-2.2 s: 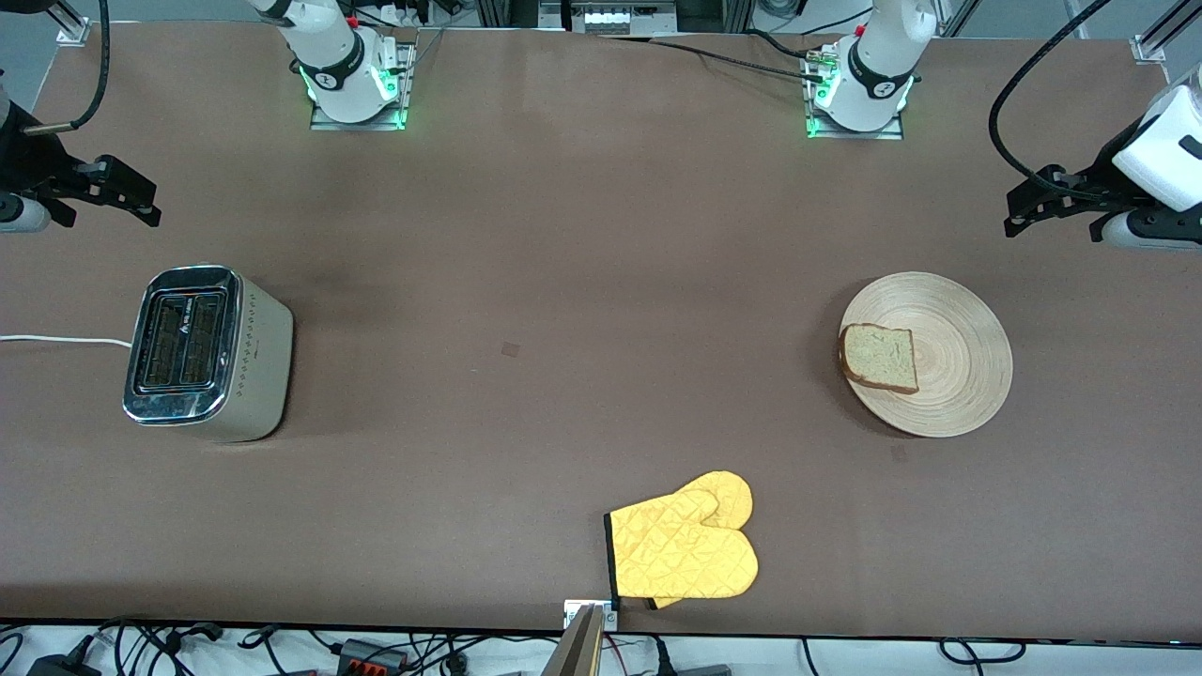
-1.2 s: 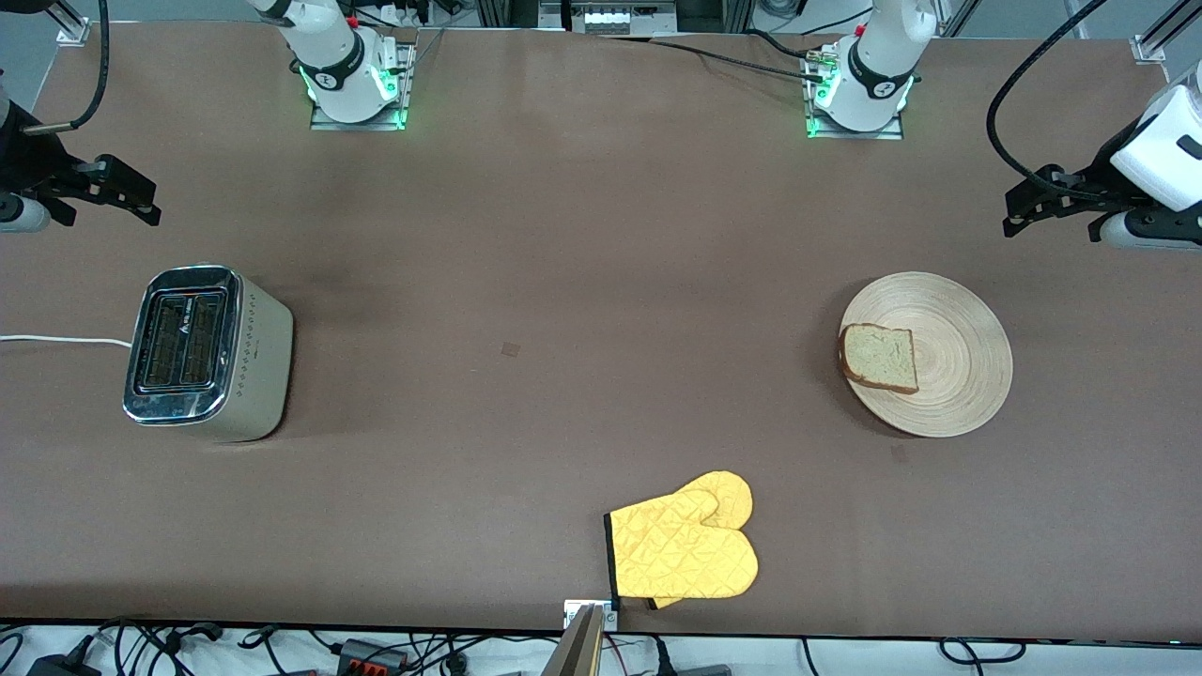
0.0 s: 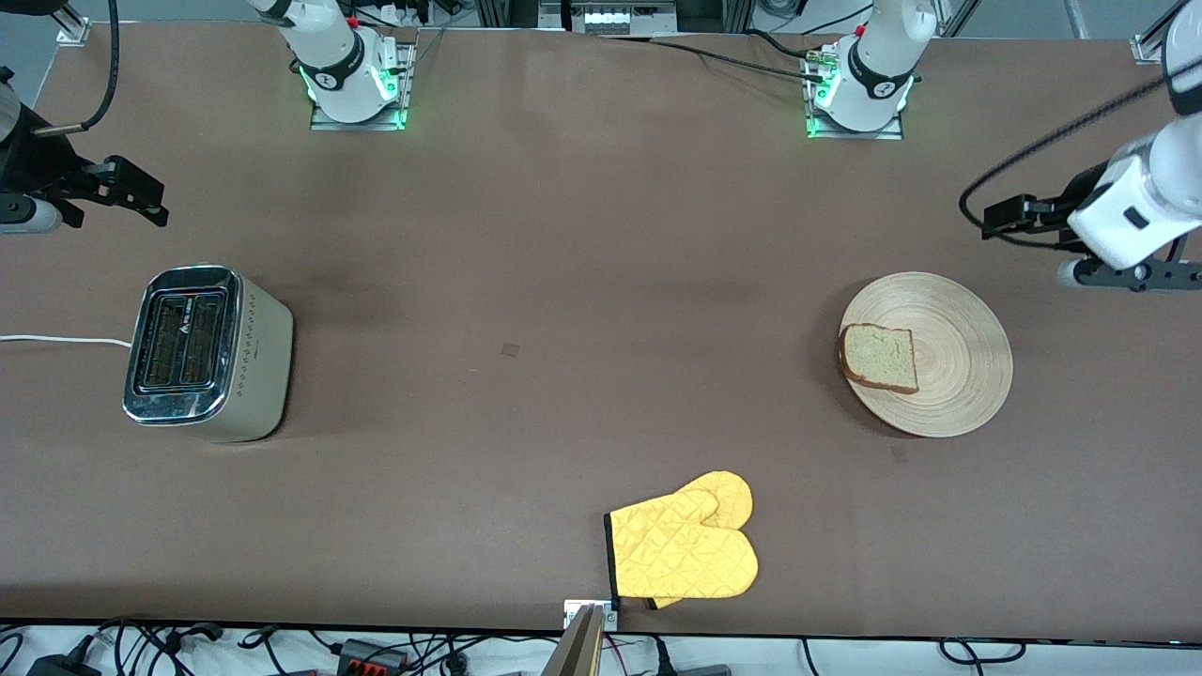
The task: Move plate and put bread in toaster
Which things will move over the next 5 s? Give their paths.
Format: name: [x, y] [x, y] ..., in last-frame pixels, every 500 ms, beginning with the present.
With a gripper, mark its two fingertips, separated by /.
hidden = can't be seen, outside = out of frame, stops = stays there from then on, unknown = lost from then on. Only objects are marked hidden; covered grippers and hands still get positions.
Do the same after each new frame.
round wooden plate: [926, 355] [926, 355] [926, 355] [926, 355] [926, 355] [926, 355] [926, 355] [925, 353] [920, 347] [915, 339] [868, 358]
slice of bread: [879, 357] [879, 357] [879, 357] [879, 357] [879, 357] [879, 357] [879, 357] [878, 357] [873, 346] [868, 333] [816, 348]
robot's left gripper: [987, 231]/[1058, 235] [1033, 271]/[1081, 270] [1043, 303]/[1052, 309] [1029, 314]/[1024, 326] [1024, 319]/[1018, 332] [1004, 324]/[996, 338] [995, 323]/[988, 338] [981, 323]/[977, 330] [976, 326]/[975, 328] [976, 321]/[975, 323] [937, 344]/[937, 345]
robot's right gripper: [84, 217]/[161, 216] [85, 219]/[163, 218] [89, 219]/[167, 218] [91, 221]/[167, 223] [91, 221]/[167, 223] [87, 216]/[164, 219] [88, 216]/[164, 218] [102, 216]/[176, 218] [256, 239]/[326, 239] [306, 267]/[373, 264] [313, 272]/[378, 271]

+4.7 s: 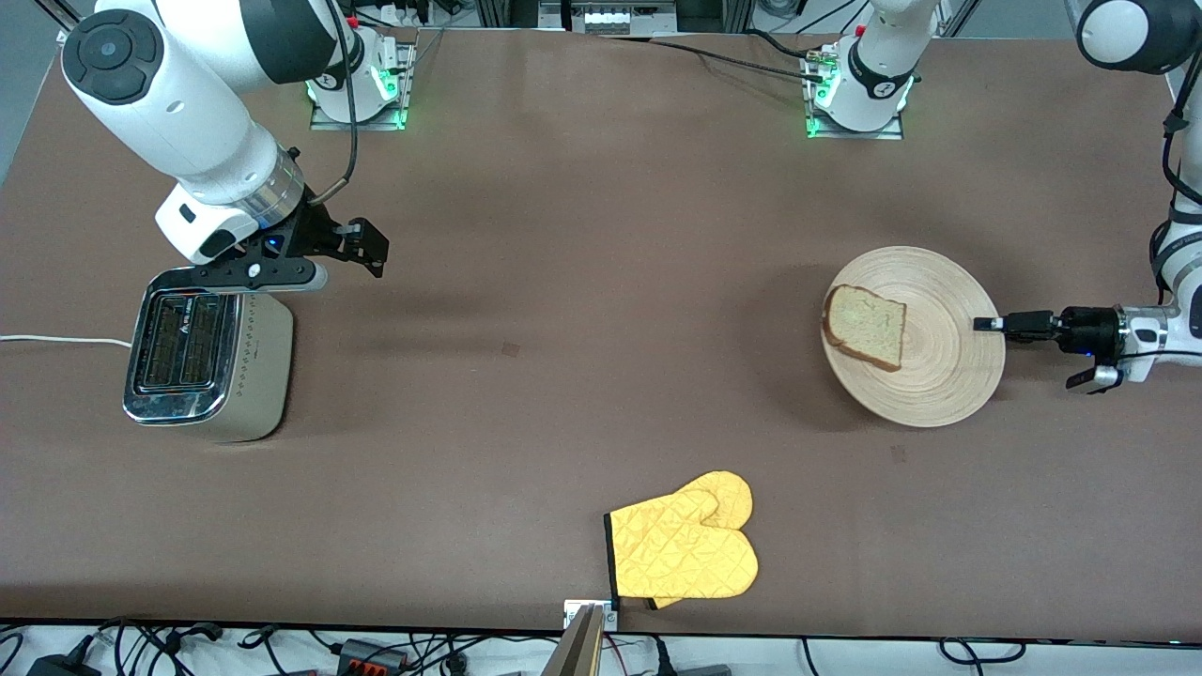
round wooden plate: [913, 336] [831, 373] [728, 365] [663, 350] [649, 344] stops
slice of bread: [866, 327] [777, 364] [679, 360] [618, 346] [606, 339] stops
robot's left gripper: [972, 325]/[971, 326] [902, 360]/[902, 361] [783, 351]/[785, 352] [721, 334]/[723, 335] [707, 321]/[717, 326] [750, 321]/[765, 333] [842, 312]/[866, 333] [933, 306]/[980, 329] [980, 283]/[1049, 300] [1013, 260]/[1092, 273] [1038, 260]/[1116, 265]
robot's right gripper: [309, 270]/[375, 269] [314, 271]/[380, 270] [312, 272]/[377, 271] [312, 274]/[377, 273] [317, 276]/[382, 276] [353, 287]/[412, 287] [438, 286]/[489, 298] [493, 280]/[543, 293] [523, 294]/[569, 307] [539, 303]/[583, 315] [549, 309]/[580, 318]

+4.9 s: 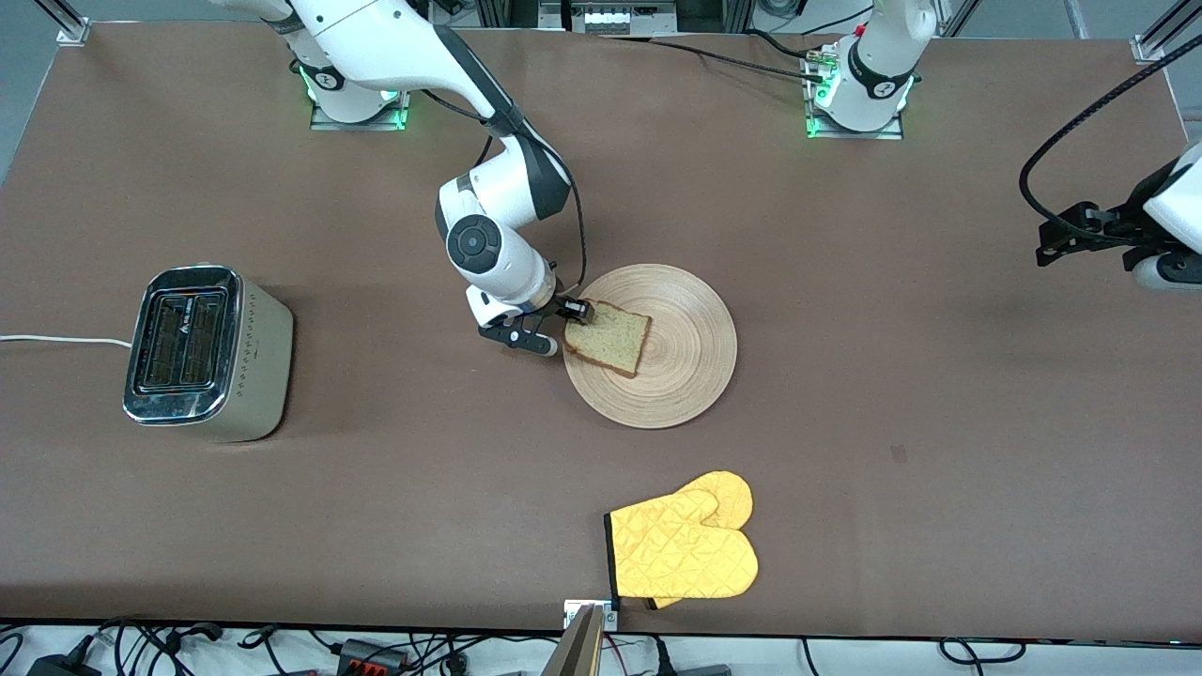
slice of bread: [607, 338] [605, 338] [603, 339] [601, 340] [506, 347] [388, 356] [268, 343] [165, 319] [151, 315] [160, 317] [162, 323]
robot's right gripper: [548, 308]/[580, 318] [561, 314]/[577, 319] [565, 319]/[574, 322] [572, 317]/[576, 319] [509, 322]/[514, 323] [365, 339]/[369, 340] [222, 325]/[228, 325] [91, 291]/[98, 292] [101, 289]/[108, 290] [107, 296]/[114, 297] [105, 301]/[112, 302]

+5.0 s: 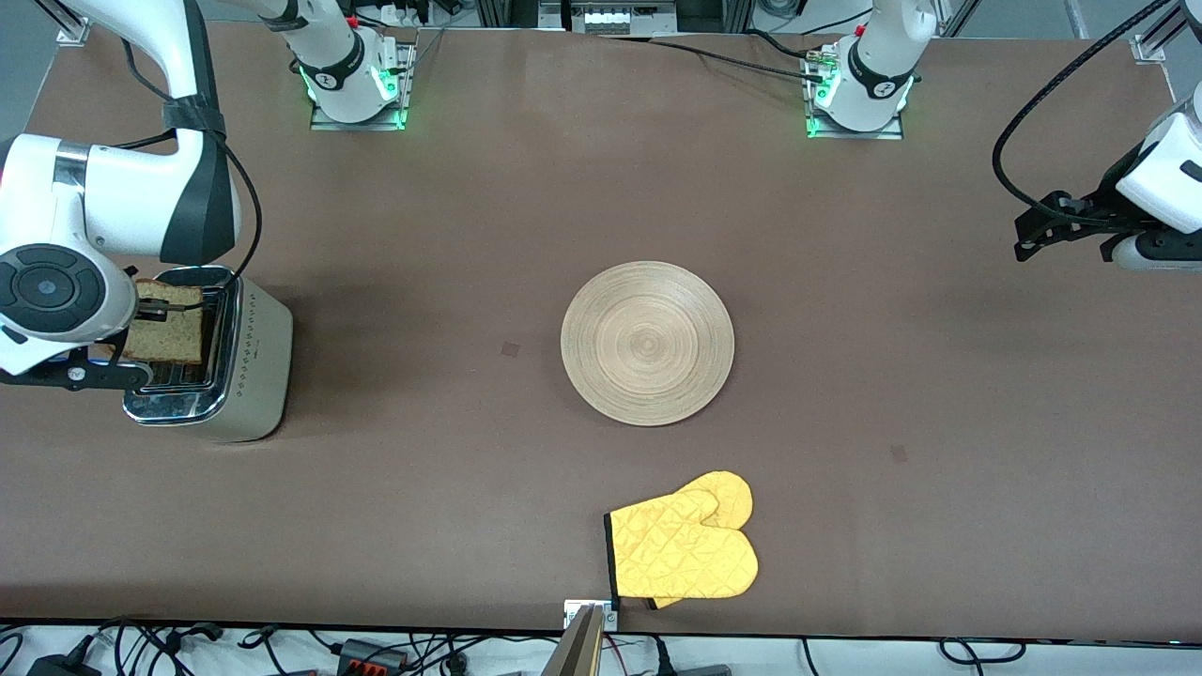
slice of bread: [162, 323] [170, 332] [176, 337] [180, 340] stops
robot's right gripper: [105, 301]/[112, 302] [116, 313]/[122, 314] [124, 322]/[130, 322] [131, 323]/[137, 323] [152, 329]/[158, 329] [157, 331]/[186, 333] [123, 331]/[199, 337] [143, 330]/[219, 338] [162, 335]/[231, 342] [97, 313]/[164, 320] [58, 303]/[130, 309]

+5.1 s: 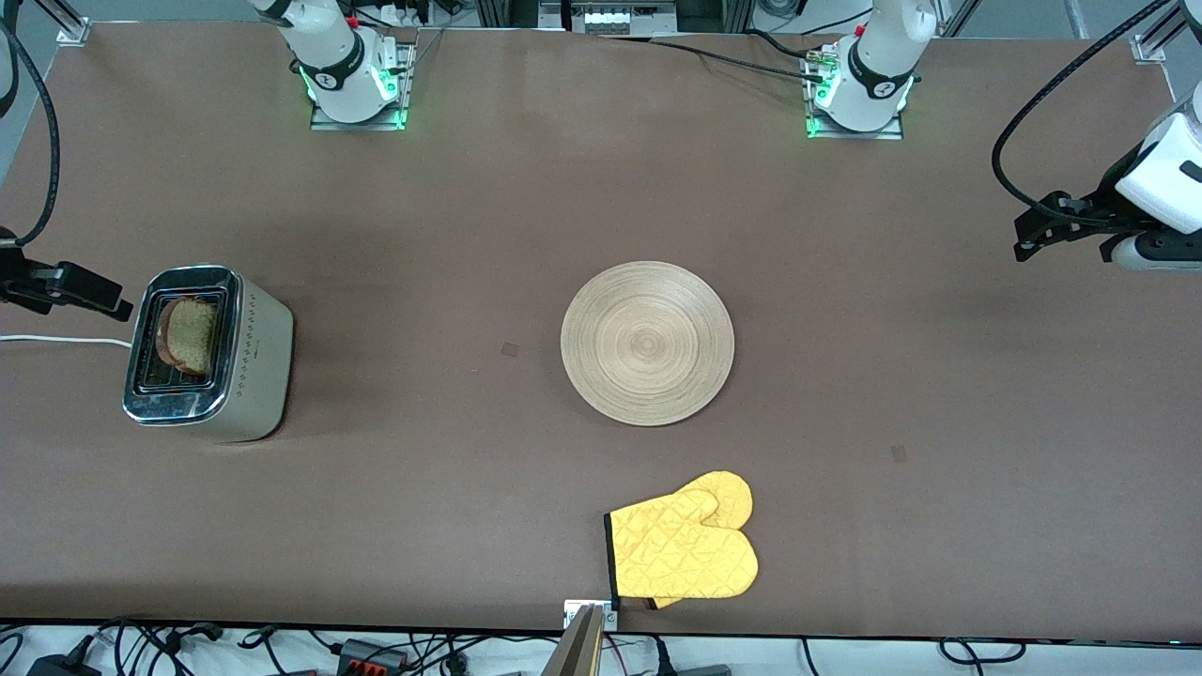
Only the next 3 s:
robot's right gripper: [54, 301]/[126, 308] [74, 268]/[146, 274] [83, 244]/[154, 248] [76, 242]/[149, 245] [80, 236]/[153, 240] stops

